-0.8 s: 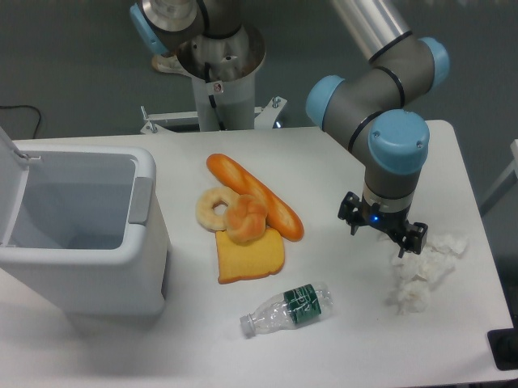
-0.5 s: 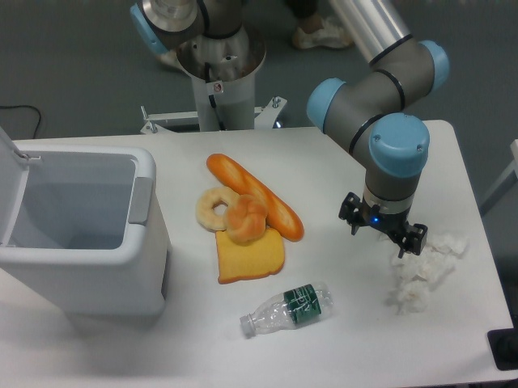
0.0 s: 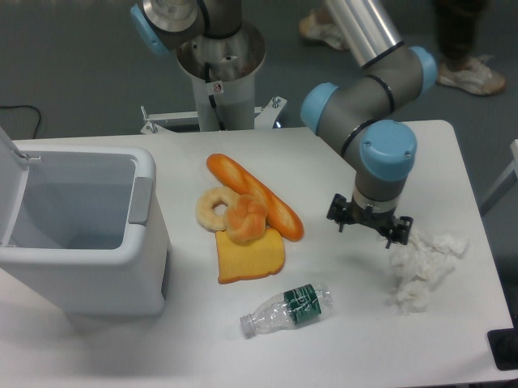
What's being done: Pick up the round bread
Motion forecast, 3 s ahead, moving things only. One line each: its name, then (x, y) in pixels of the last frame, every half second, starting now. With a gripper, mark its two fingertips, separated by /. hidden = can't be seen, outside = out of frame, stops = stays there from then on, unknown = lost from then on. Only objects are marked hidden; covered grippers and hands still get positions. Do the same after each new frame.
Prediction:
round knotted bread roll: (246, 219) (246, 219) (246, 219) (247, 224) (248, 228) (307, 228) (341, 228)
black robot gripper: (341, 231)/(388, 248) (285, 231)/(329, 248) (243, 221)/(285, 238) (245, 226)/(271, 236) (247, 230)/(257, 233) (308, 227)/(319, 230) (342, 226)/(354, 229)

